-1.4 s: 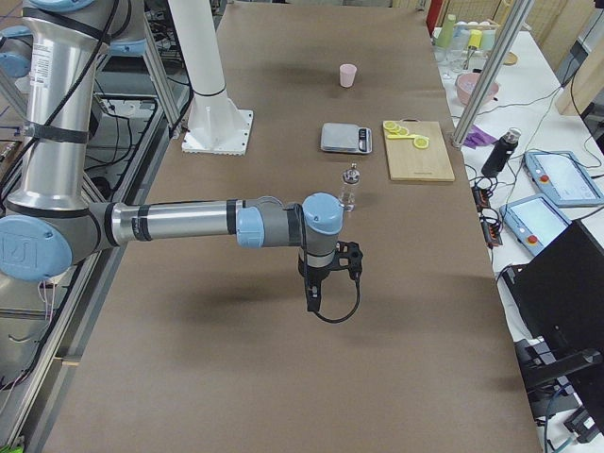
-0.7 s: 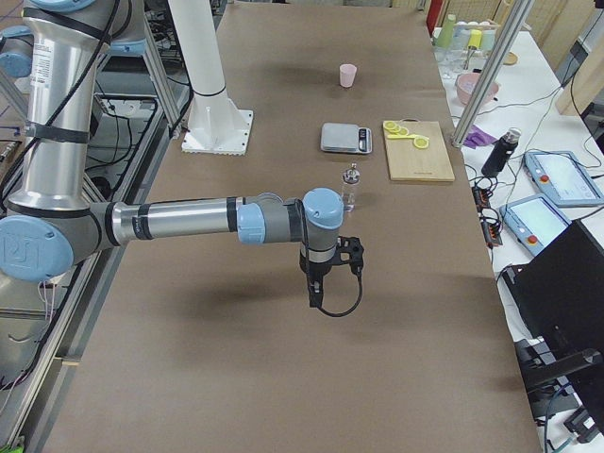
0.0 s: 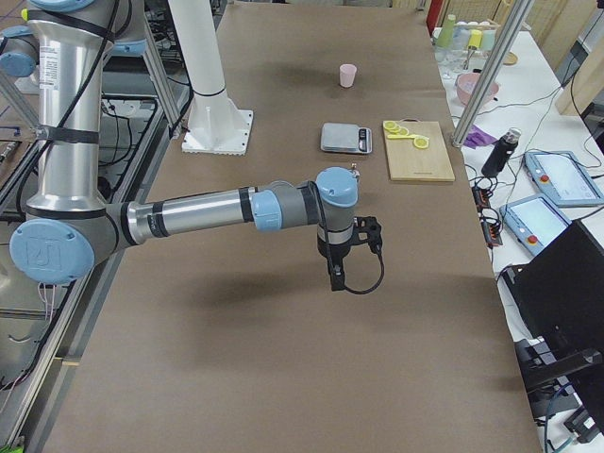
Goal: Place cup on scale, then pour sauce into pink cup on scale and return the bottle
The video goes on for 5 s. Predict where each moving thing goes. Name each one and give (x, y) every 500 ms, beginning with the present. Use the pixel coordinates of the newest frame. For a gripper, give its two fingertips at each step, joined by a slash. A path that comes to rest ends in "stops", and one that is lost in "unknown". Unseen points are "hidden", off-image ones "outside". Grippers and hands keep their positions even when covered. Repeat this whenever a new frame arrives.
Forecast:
pink plastic cup: (347, 76) (347, 76) (347, 76) (347, 76) (347, 76) (347, 76) (348, 76) (351, 77) (354, 78) (355, 84) (352, 98)
robot's left gripper: outside/(346, 1) outside (366, 4)/(360, 10) (359, 33)/(355, 39) (353, 52)/(351, 59) (353, 61)/(351, 67) (351, 66)/(350, 70) (349, 72)/(348, 72) (350, 71)/(350, 71) (359, 75)/(359, 75) (357, 87)/(357, 87)

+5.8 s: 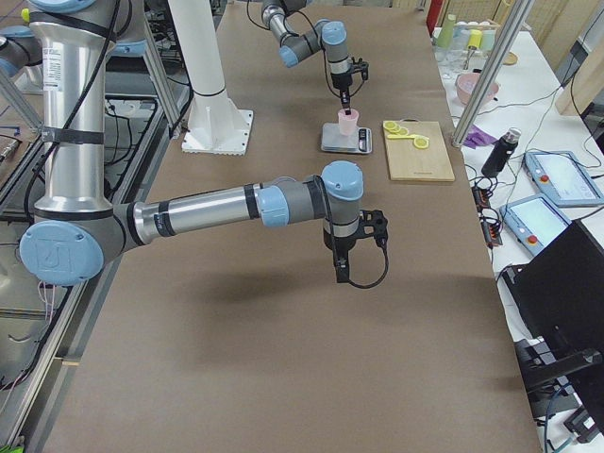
robot's left gripper: (349, 114)/(349, 115) (348, 116)/(348, 117) (348, 116)/(348, 117) (348, 116)/(348, 117) (347, 116)/(347, 117) (347, 106)/(346, 117) (349, 73)/(347, 84) (365, 29)/(361, 39) (364, 0)/(361, 10) outside outside
robot's right gripper: (337, 251)/(341, 280) (337, 251)/(341, 280) (337, 251)/(341, 280) (337, 251)/(341, 280) (337, 251)/(341, 280) (338, 249)/(343, 278) (343, 244)/(349, 273) (348, 236)/(358, 263) (352, 223)/(366, 248) (347, 214)/(365, 236) (332, 208)/(353, 227)

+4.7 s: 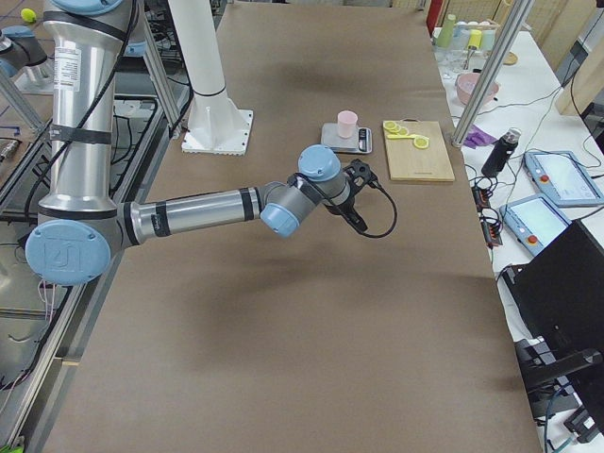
robot's right gripper: (341, 209)/(360, 229) (326, 212)/(349, 229) (322, 203)/(344, 218) (330, 196)/(351, 209) (335, 195)/(355, 208) (334, 197)/(354, 209) (335, 195)/(354, 207) (335, 194)/(355, 207) (336, 192)/(356, 205) stops

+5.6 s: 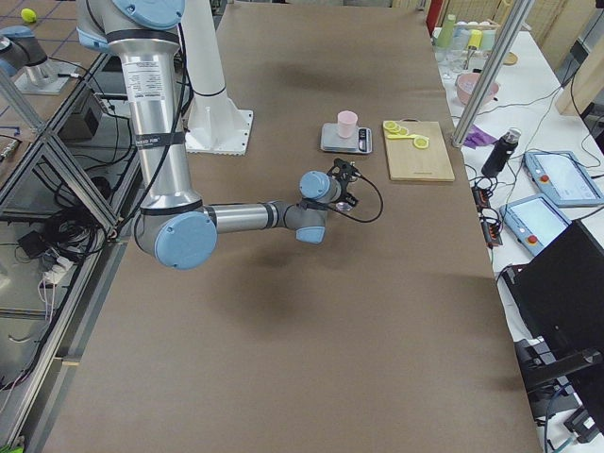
clear glass sauce bottle: (347, 189) (351, 189) (356, 190) (359, 186) (358, 178) (352, 171) (347, 164) (345, 159) (344, 152) (343, 146) (343, 140)
robot's right gripper: (340, 192)/(354, 200) (341, 194)/(354, 203) (345, 191)/(359, 200) (353, 192)/(366, 201) (351, 182)/(364, 190) (344, 176)/(356, 182) (341, 169)/(354, 173) (339, 165)/(353, 167) (336, 158)/(350, 158) (334, 151)/(348, 150) (338, 146)/(352, 144)

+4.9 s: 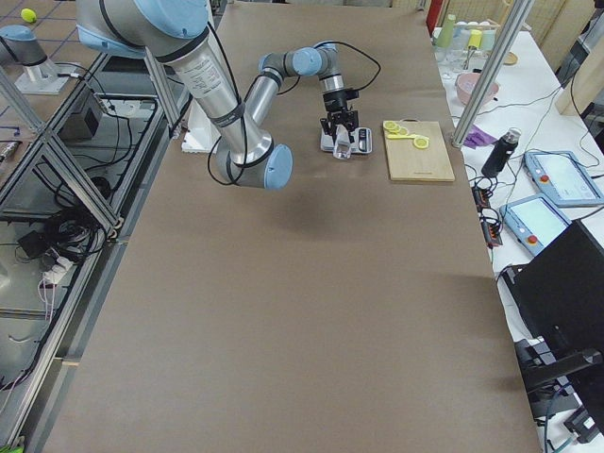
clear glass sauce bottle: (343, 141) (343, 137) (342, 134) (339, 131) (339, 130) (339, 130) (341, 129) (343, 132) (346, 139) (349, 145) (351, 151)
robot's right gripper: (337, 147)/(351, 145) (338, 144)/(353, 140) (335, 145)/(350, 139) (333, 142)/(348, 136) (333, 140)/(348, 134) (332, 139)/(347, 133) (334, 137)/(349, 131) (339, 140)/(354, 134) (341, 148)/(356, 144) (345, 151)/(360, 150) (349, 160)/(365, 161)

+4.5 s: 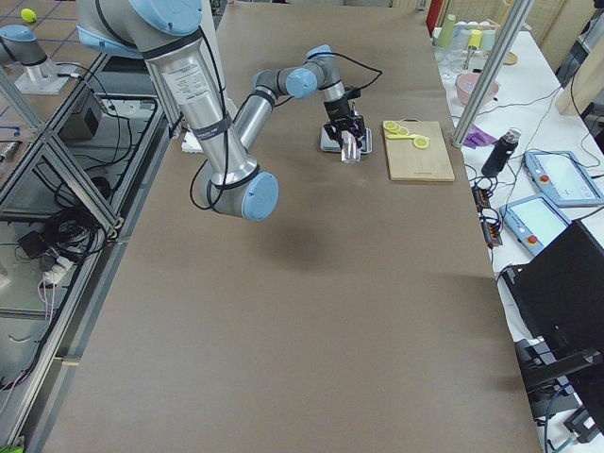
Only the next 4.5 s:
clear glass sauce bottle: (349, 144) (351, 151) (352, 157) (353, 167) (352, 182) (351, 196) (350, 205) stops
robot's right gripper: (345, 151)/(359, 149) (349, 159)/(365, 160) (346, 163)/(362, 167) (344, 171)/(360, 177) (345, 193)/(359, 200) (343, 203)/(358, 212) (342, 211)/(357, 219) (342, 211)/(357, 219) (343, 209)/(358, 218) (340, 206)/(361, 218)

